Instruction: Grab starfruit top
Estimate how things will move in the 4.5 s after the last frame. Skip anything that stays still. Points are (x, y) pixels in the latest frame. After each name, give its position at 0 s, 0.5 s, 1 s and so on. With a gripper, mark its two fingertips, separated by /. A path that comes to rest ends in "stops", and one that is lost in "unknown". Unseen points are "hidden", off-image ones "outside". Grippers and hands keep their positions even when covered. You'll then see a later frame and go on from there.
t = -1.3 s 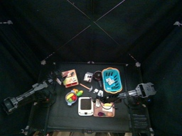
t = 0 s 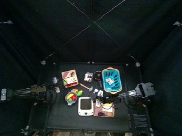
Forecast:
robot's left gripper: (65, 80)/(67, 86) (66, 80)/(67, 86) (66, 79)/(67, 86) (68, 86)/(69, 93) (69, 98)/(69, 105) (71, 97)/(72, 103) (72, 97)/(73, 102) (70, 97)/(72, 102) (70, 97)/(71, 103) (68, 97)/(70, 102)

